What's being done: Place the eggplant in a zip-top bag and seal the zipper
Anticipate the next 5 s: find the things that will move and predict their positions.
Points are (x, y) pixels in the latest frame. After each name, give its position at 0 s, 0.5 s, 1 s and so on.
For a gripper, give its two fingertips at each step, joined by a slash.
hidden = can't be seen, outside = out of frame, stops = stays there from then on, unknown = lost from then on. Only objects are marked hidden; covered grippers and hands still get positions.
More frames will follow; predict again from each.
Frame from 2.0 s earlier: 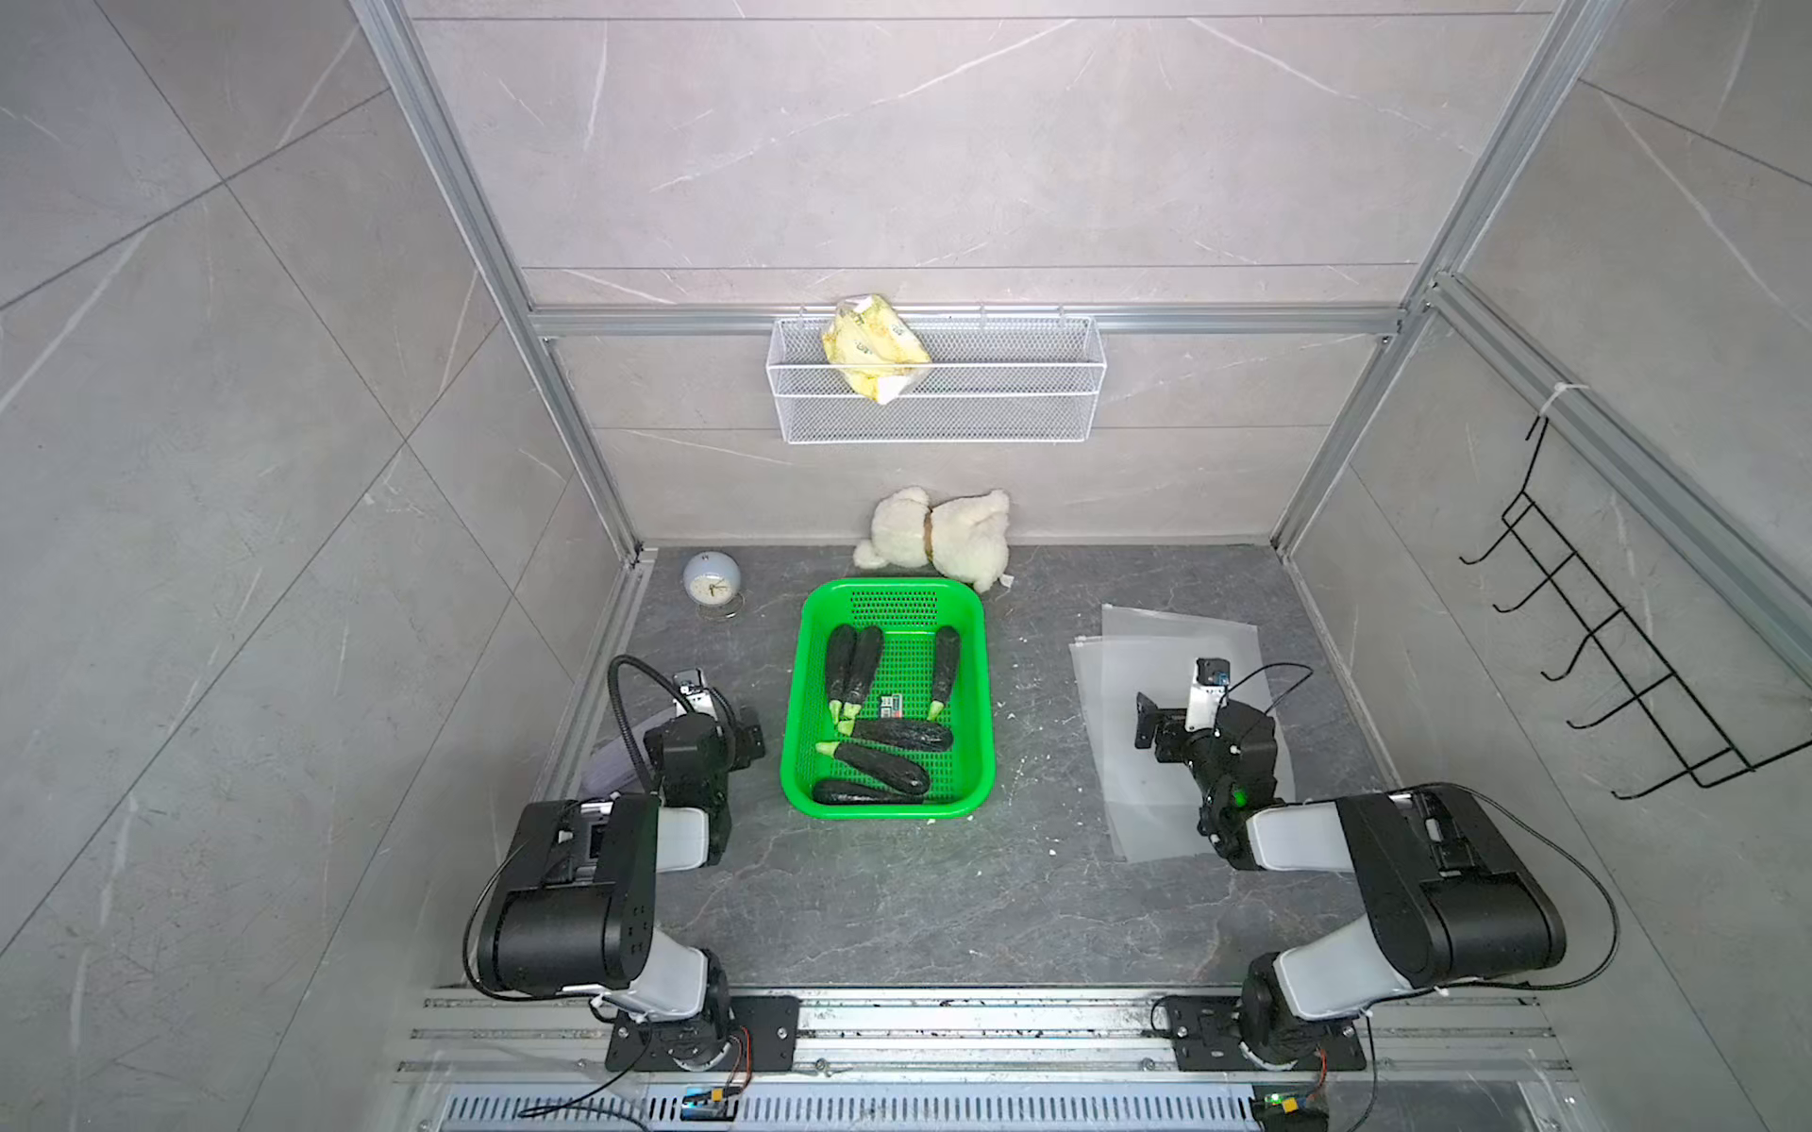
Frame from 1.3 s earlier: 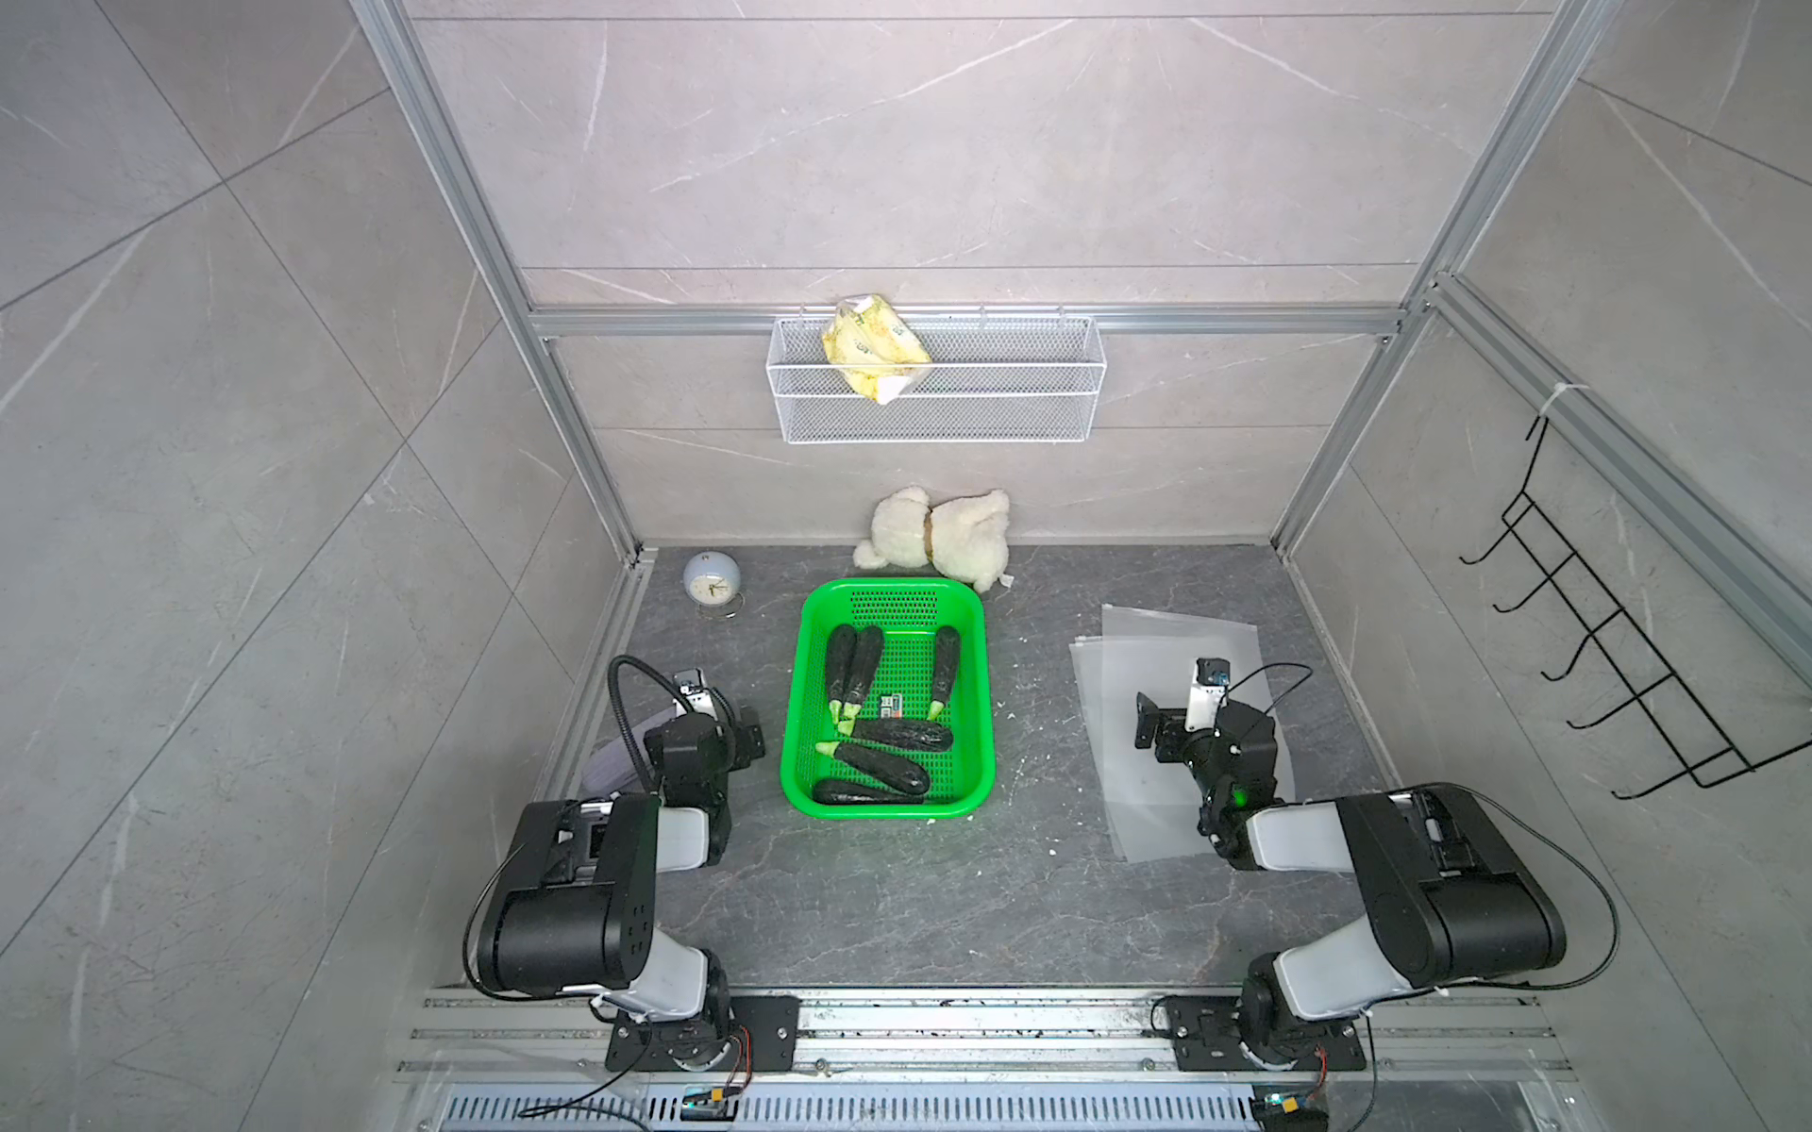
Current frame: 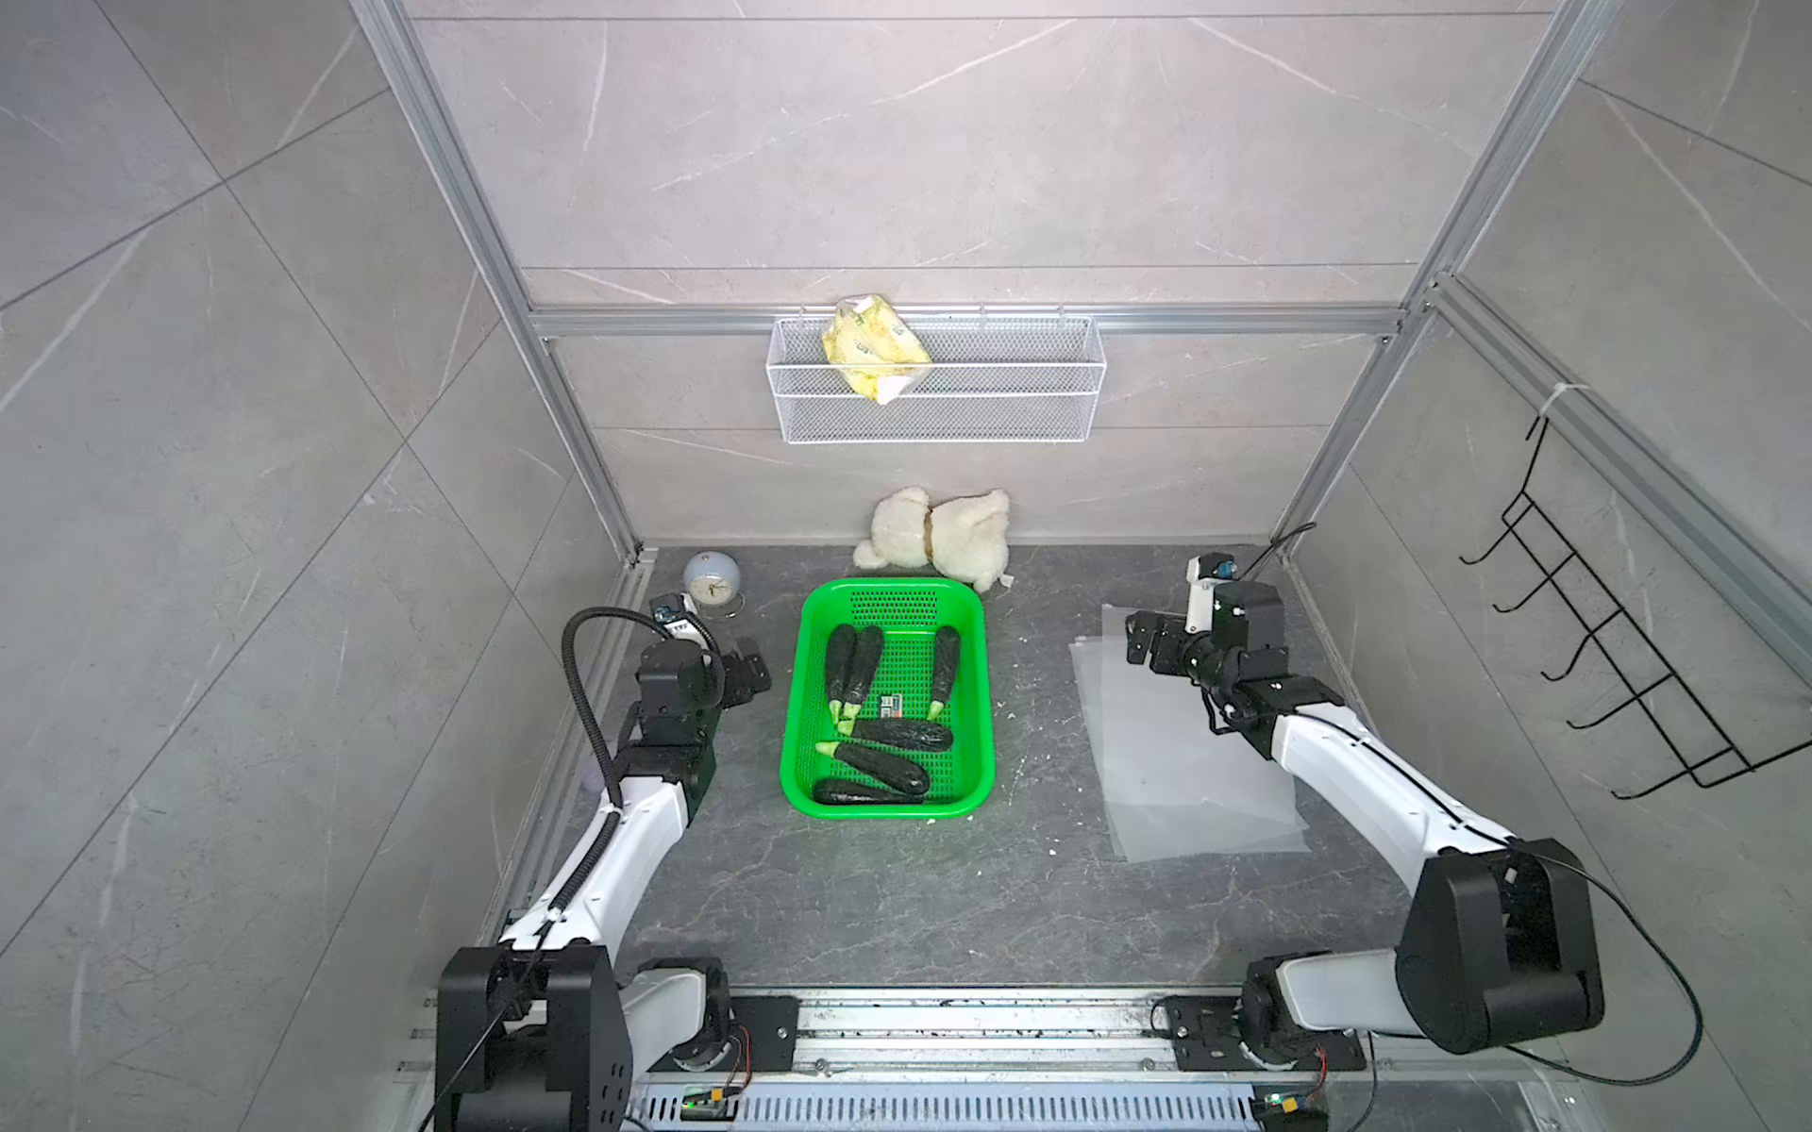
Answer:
clear zip-top bag: (1189, 730) (1189, 730) (1189, 730) (1189, 730) (1189, 730) (1188, 731) (1184, 740) (1179, 757) (1175, 784) (1181, 807) (1181, 807)
clear zip-top bag: (1181, 744) (1181, 744) (1181, 744) (1181, 744) (1181, 744) (1180, 745) (1178, 754) (1175, 769) (1177, 795) (1186, 815) (1186, 815)
robot's left gripper: (683, 659)/(752, 639) (734, 664)/(796, 645) stops
robot's right gripper: (1128, 622)/(1193, 629) (1101, 609)/(1162, 618) (1112, 587)/(1170, 594) (1141, 584)/(1194, 601) (1145, 605)/(1195, 624) (1147, 616)/(1184, 633) (1158, 636)/(1167, 641) (1131, 651)/(1139, 656) (1077, 681)/(1087, 683) (1067, 694)/(1095, 697) (1053, 696)/(1090, 707)

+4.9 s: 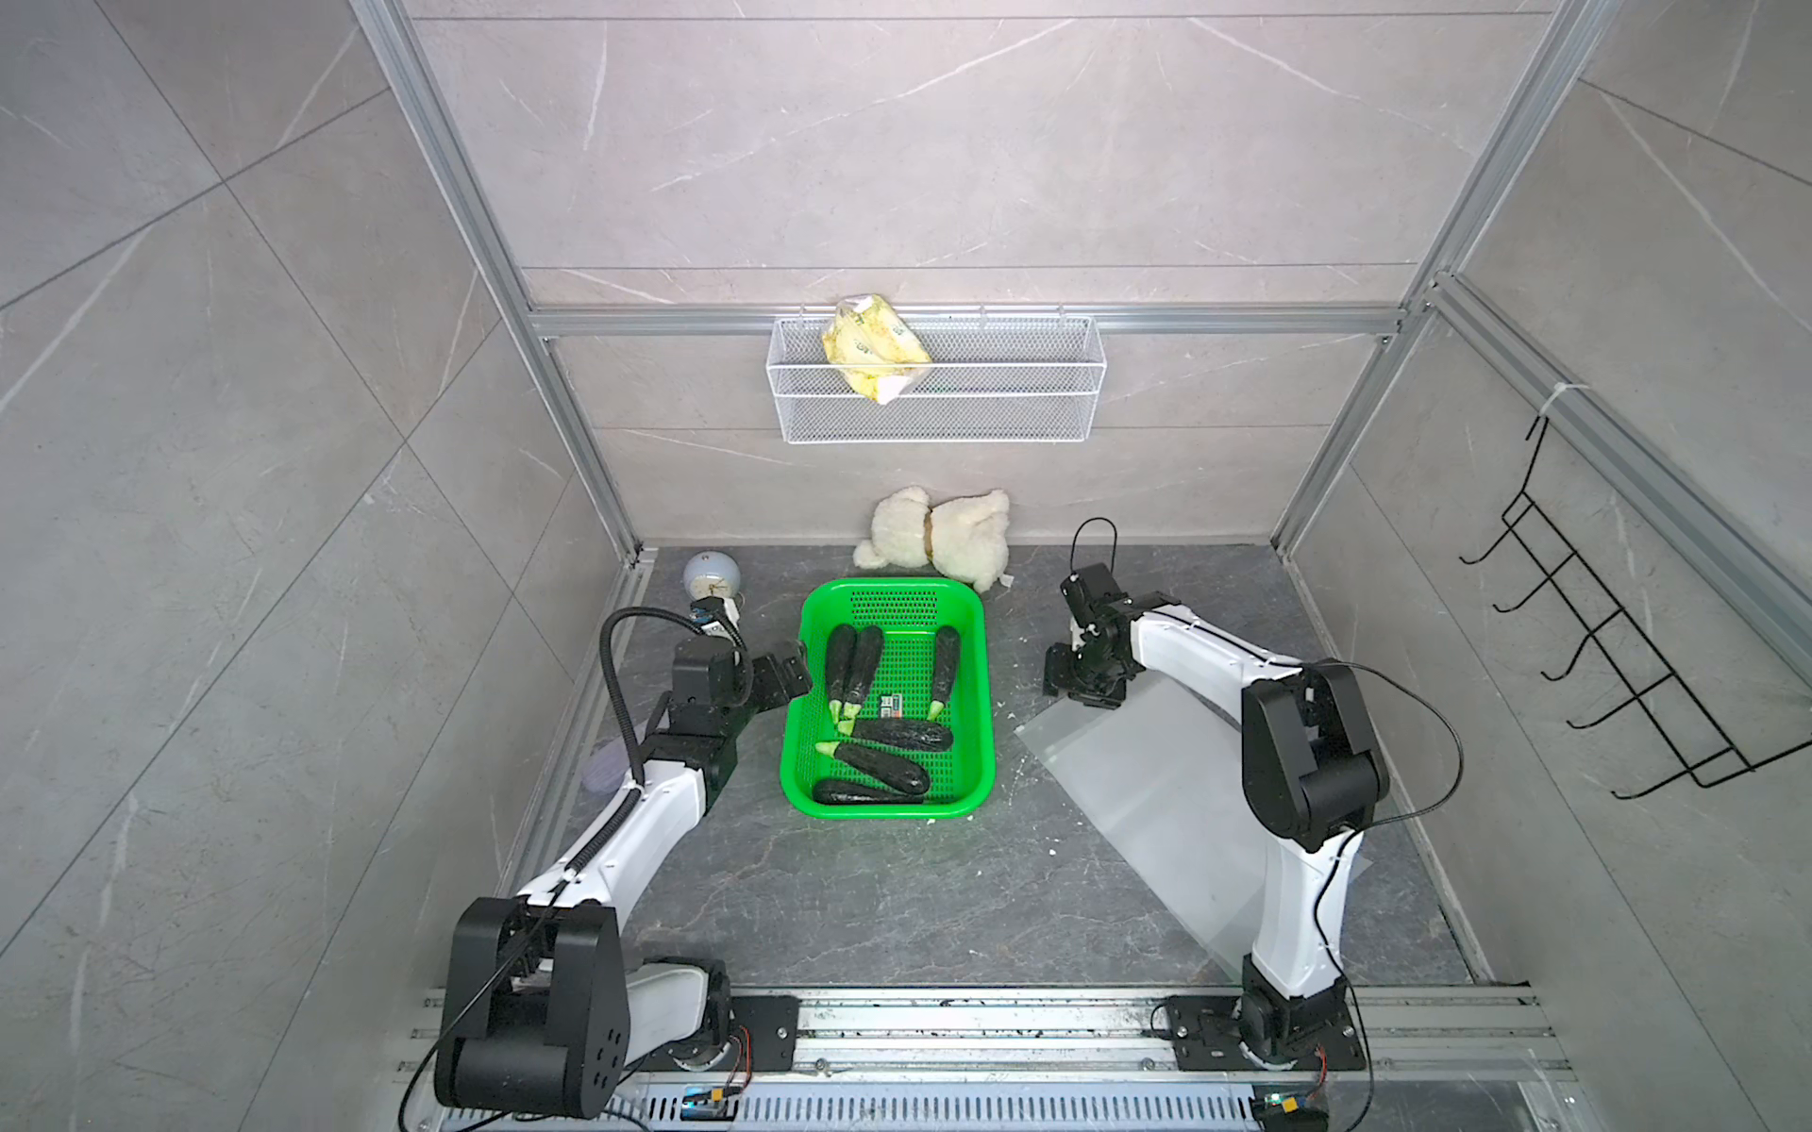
clear zip-top bag: (1181, 807) (1181, 807) (1182, 808) (1183, 809) (1178, 803) (1164, 782) (1154, 774) stops
robot's left gripper: (741, 668)/(802, 647) (743, 673)/(804, 652) (743, 672)/(804, 652) (744, 672)/(804, 652) (806, 642)/(863, 632) (935, 662)/(980, 665) (985, 694)/(1027, 700) (994, 701)/(1033, 708) stops
robot's right gripper: (1047, 693)/(1084, 701) (1052, 684)/(1089, 701) (1063, 695)/(1080, 703) (1074, 706)/(1074, 706) (1057, 687)/(1057, 687) (1041, 693)/(1041, 693) stops

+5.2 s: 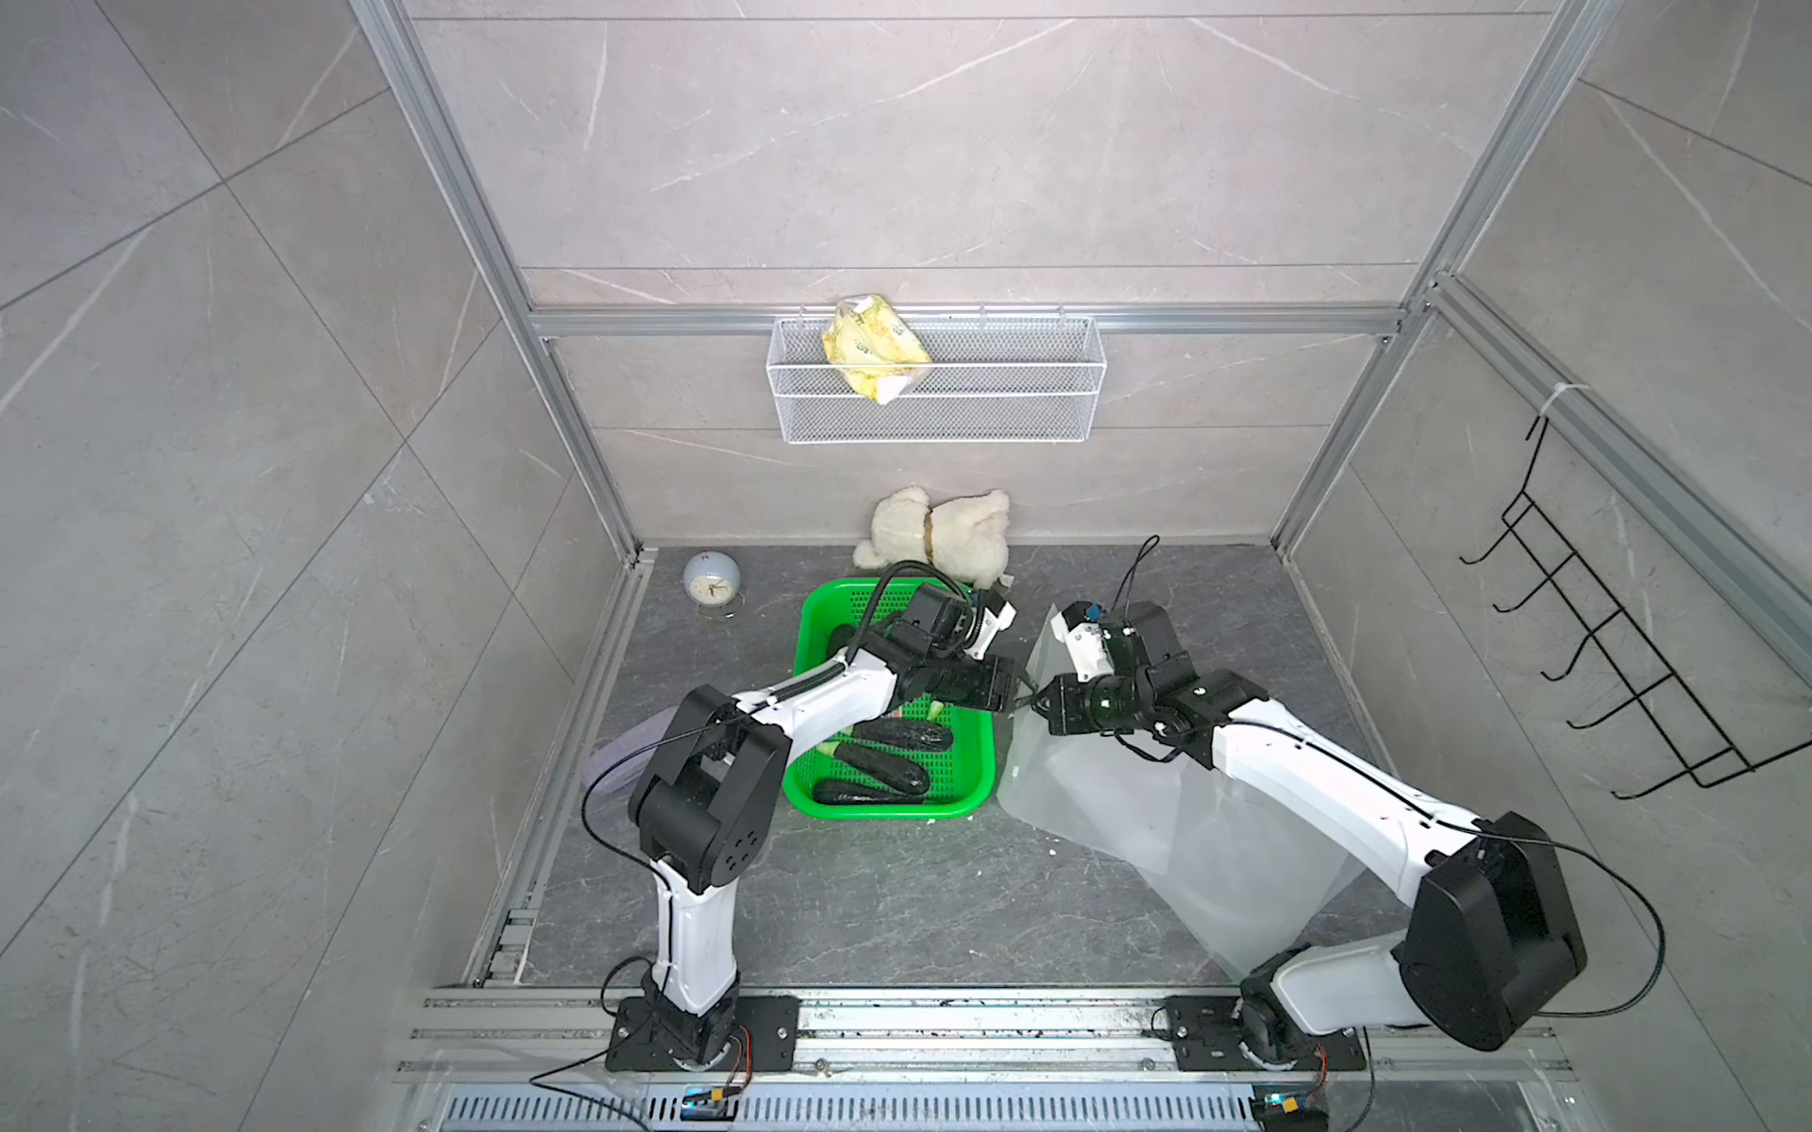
clear zip-top bag: (1147, 767) (1144, 767) (1144, 764) (1138, 754) (1132, 741) (1132, 727) stops
robot's left gripper: (1008, 692)/(1039, 695) (1022, 685)/(1053, 687) (1007, 692)/(1031, 697) (1008, 698)/(1011, 698) (1030, 664)/(1031, 664) (1035, 655)/(1036, 655) (1036, 647)/(1037, 648) (1037, 641)/(1037, 641) (1030, 640)/(1042, 642) (1034, 657)/(1035, 657) (1004, 662)/(1040, 667)
robot's right gripper: (1034, 704)/(1034, 704) (1036, 706)/(1036, 706) (1051, 712)/(1051, 712) (1063, 721)/(1063, 721) (1061, 714)/(1067, 713) (1080, 677)/(1084, 676) (1068, 652)/(1109, 651) (1063, 639)/(1087, 640) (1074, 645)/(1074, 645) (1070, 652)/(1070, 652) (1079, 660)/(1079, 660)

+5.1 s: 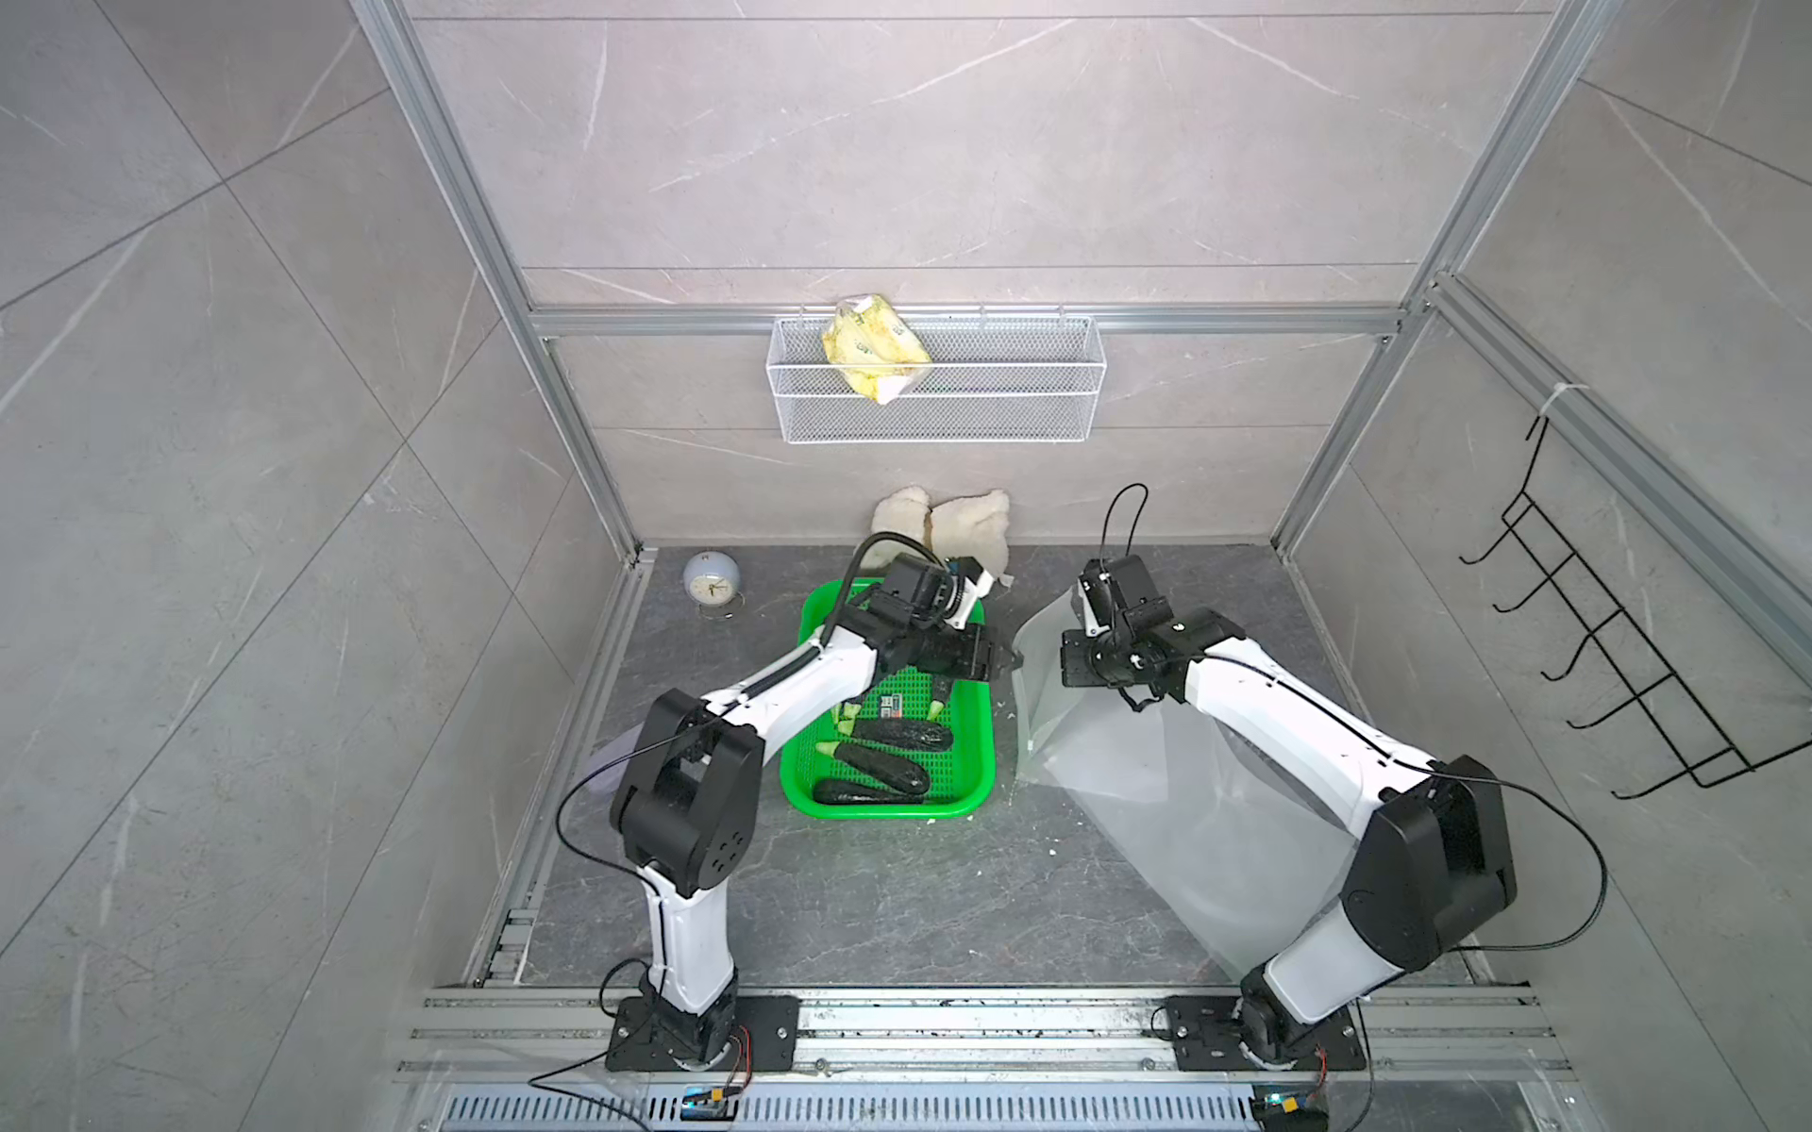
dark purple eggplant: (943, 671) (943, 671) (943, 671) (941, 671) (940, 655) (957, 620) (997, 594) (1033, 572) (1042, 594) (1035, 631) (1043, 648)
robot's left gripper: (985, 659)/(1019, 661) (914, 648)/(952, 651) (918, 644)/(955, 644) (933, 656)/(958, 654) (925, 660)/(942, 657) (954, 596)/(968, 592) (996, 585)/(1007, 580) (1030, 554)/(1041, 550) (1039, 578)/(1051, 575) (1032, 619)/(1045, 620) (1047, 626)/(1058, 630)
robot's right gripper: (1078, 660)/(1078, 660) (1074, 663)/(1074, 663) (1073, 664)/(1073, 664) (1074, 669)/(1075, 669) (1070, 673)/(1070, 673) (1047, 673)/(1047, 673) (1039, 675)/(1039, 675) (1034, 681)/(1035, 681) (1036, 686)/(1036, 686) (1046, 679)/(1046, 679) (1067, 645)/(1067, 645)

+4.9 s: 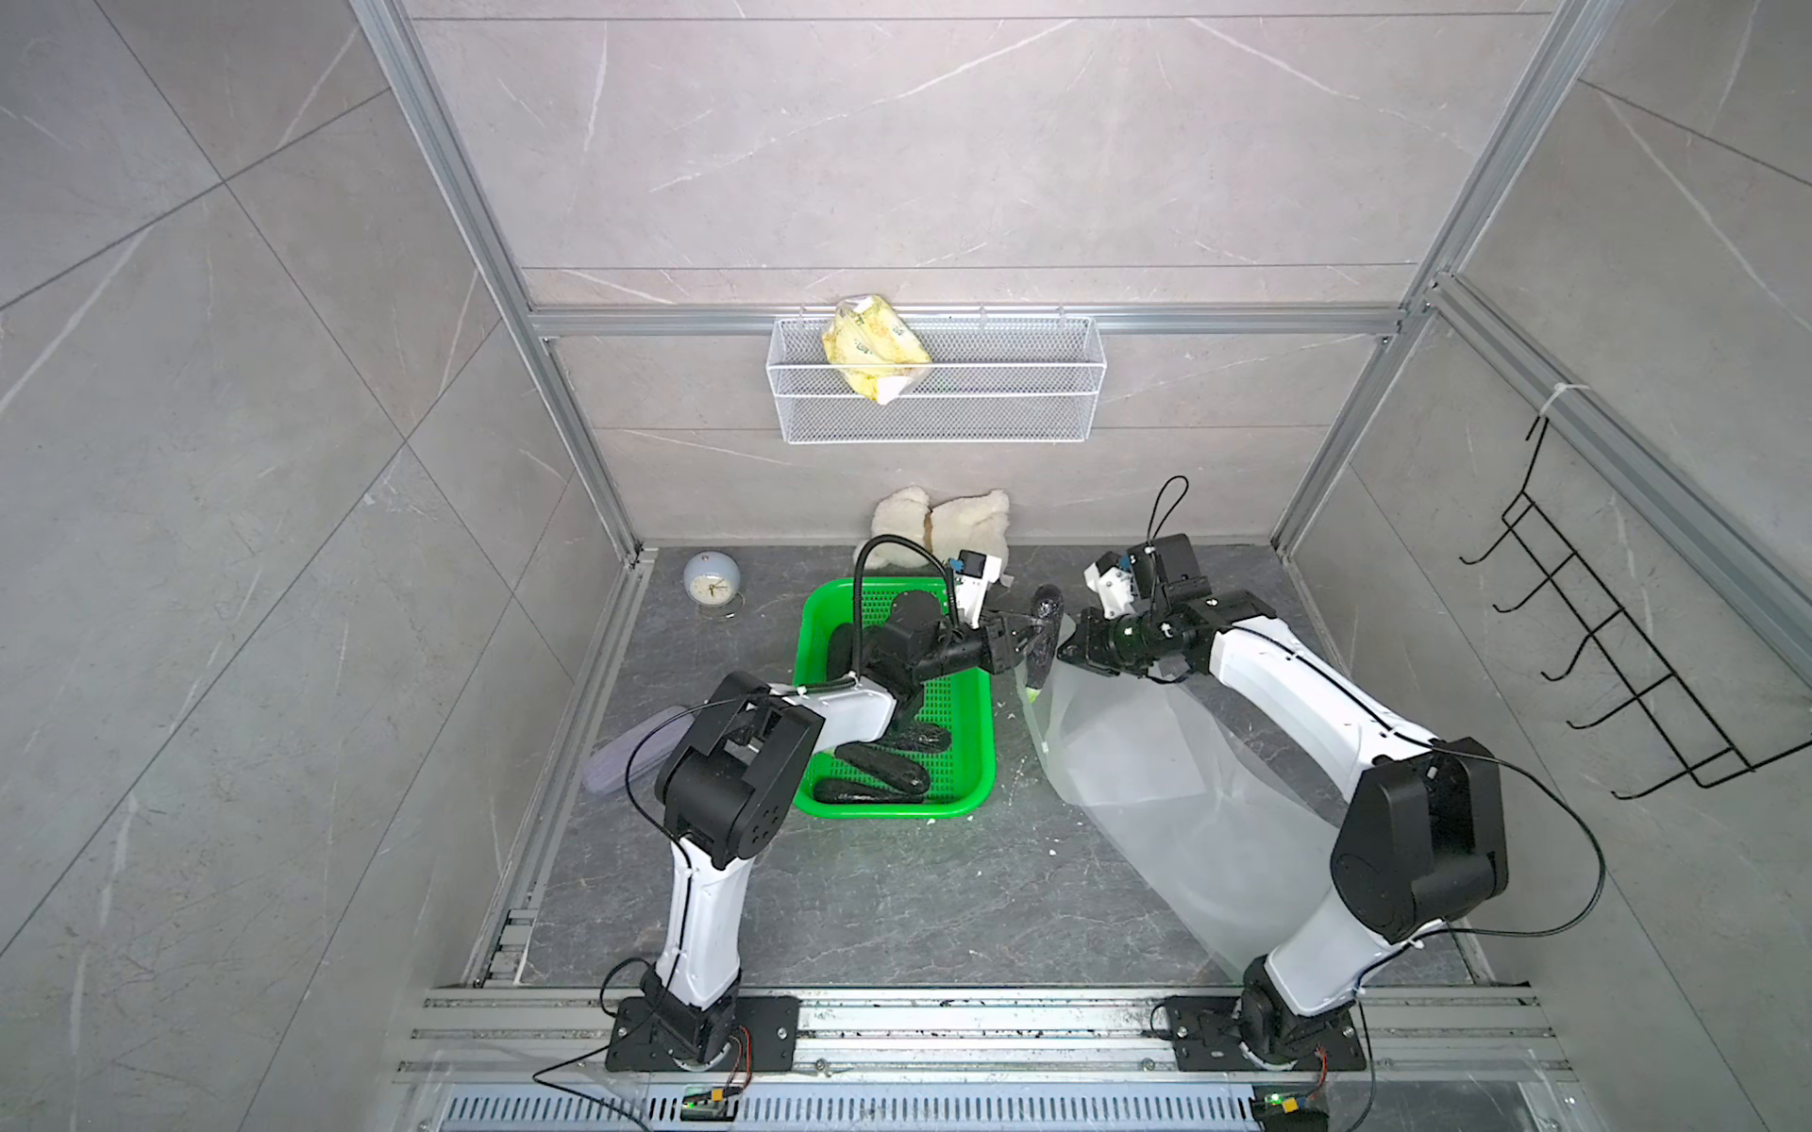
dark purple eggplant: (1039, 640) (1059, 679) (1063, 689) (1067, 699) (1059, 705) (1053, 713) (1052, 714) (1048, 717) (1043, 720) stops
dark purple eggplant: (897, 733) (897, 733) (897, 733) (897, 733) (897, 733) (897, 736) (898, 727) (899, 702) (910, 668) (960, 606) (1020, 611)
robot's left gripper: (1044, 624)/(1054, 627) (1047, 619)/(1069, 629) (1008, 600)/(1038, 608) (934, 662)/(969, 668) (916, 709)/(945, 730) (910, 723)/(931, 753) (908, 722)/(924, 750) (911, 710)/(922, 728) (909, 648)/(926, 663) (975, 587)/(996, 597) (1027, 588)/(1049, 597)

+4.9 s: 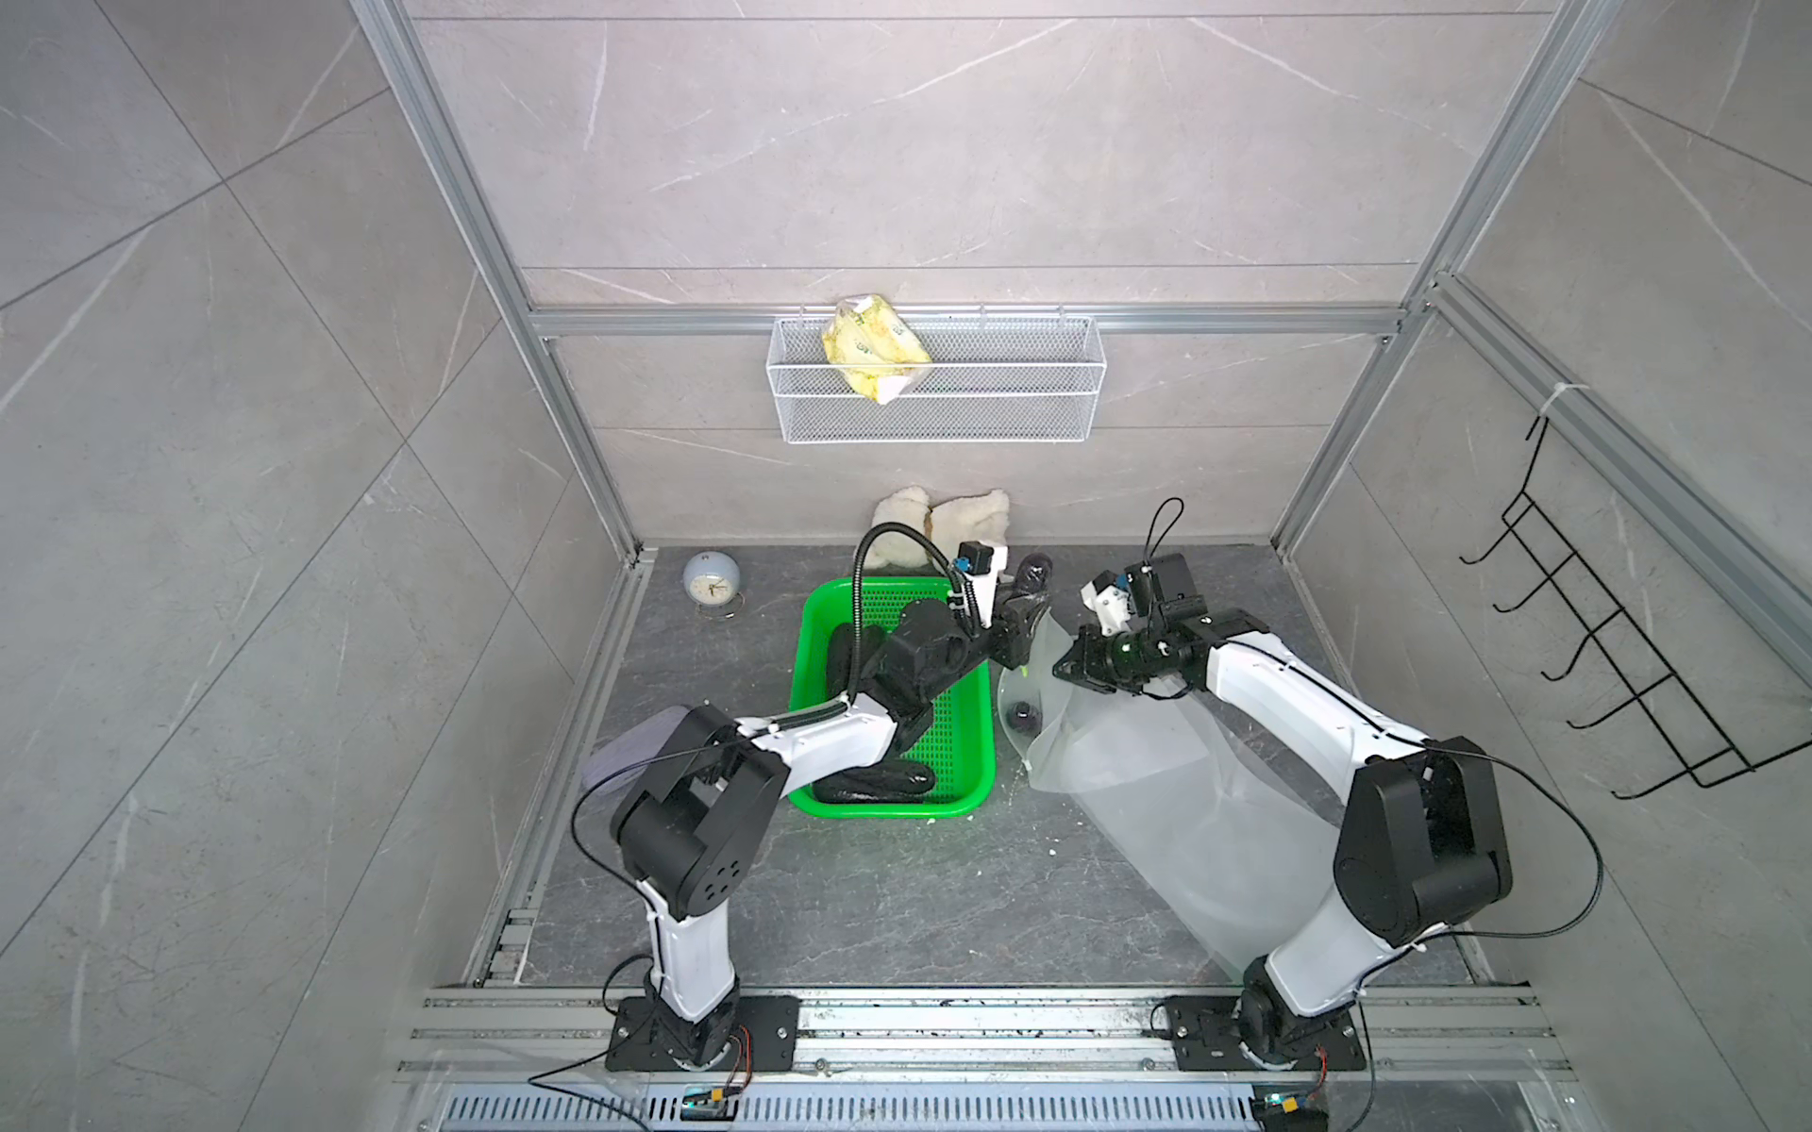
clear zip-top bag: (1107, 710) (1112, 705) (1123, 692) (1130, 679) (1135, 669) (1135, 662) (1129, 653) (1127, 638) (1123, 624) stops
dark purple eggplant: (1030, 727) (1037, 717) (1051, 696) (1067, 682) (1072, 672) (1071, 670) (1082, 664) (1090, 654) hidden hidden hidden
dark purple eggplant: (1019, 608) (1027, 626) (1038, 638) (1056, 648) (1064, 648) (1063, 656) (1077, 653) (1084, 642) hidden hidden hidden
robot's left gripper: (1026, 585)/(1048, 594) (1044, 604)/(1064, 615) (1042, 615)/(1076, 632) (1061, 618)/(1096, 640) (1067, 602)/(1105, 623) (1037, 565)/(1078, 581) (1015, 601)/(1054, 613) (1036, 649)/(1070, 664) (1066, 660)/(1098, 677) (1054, 641)/(1080, 652) (1061, 640)/(1073, 646)
robot's right gripper: (1054, 672)/(1056, 672) (1064, 661)/(1065, 662) (1078, 633)/(1079, 633) (1089, 619)/(1089, 619) (1096, 606)/(1096, 607) (1102, 602)/(1102, 603) (1117, 594)/(1117, 594) (1122, 576)/(1123, 577) stops

